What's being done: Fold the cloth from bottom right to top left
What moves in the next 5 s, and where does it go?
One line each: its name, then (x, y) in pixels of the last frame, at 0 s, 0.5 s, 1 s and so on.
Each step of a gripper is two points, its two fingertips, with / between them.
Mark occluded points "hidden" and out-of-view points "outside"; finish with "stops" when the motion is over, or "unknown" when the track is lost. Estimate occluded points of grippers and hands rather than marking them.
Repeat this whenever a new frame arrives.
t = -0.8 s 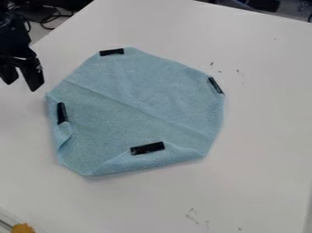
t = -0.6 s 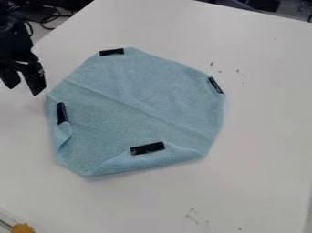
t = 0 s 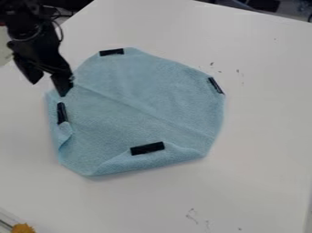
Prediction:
light blue cloth with black tape strips: (135, 110) (135, 110) (135, 110) (135, 110) (135, 110) (135, 111) (134, 112) (133, 115) (133, 120) (132, 125) (129, 121)
black robot gripper: (34, 84)/(62, 96) (80, 97)/(110, 112) (106, 119)/(136, 134) (122, 136)/(151, 153) (126, 144)/(155, 161) (127, 148)/(155, 163) (126, 150)/(153, 165) (126, 153)/(153, 168) (130, 162)/(155, 172) (134, 171)/(157, 177) (133, 161)/(154, 165)

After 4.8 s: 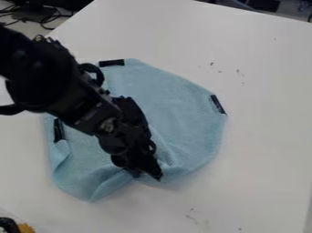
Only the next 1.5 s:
light blue cloth with black tape strips: (132, 128) (126, 110) (120, 93) (116, 79)
black robot gripper: (136, 176)/(159, 180) (128, 138)/(146, 141) (120, 100)/(132, 103) (113, 70)/(122, 72)

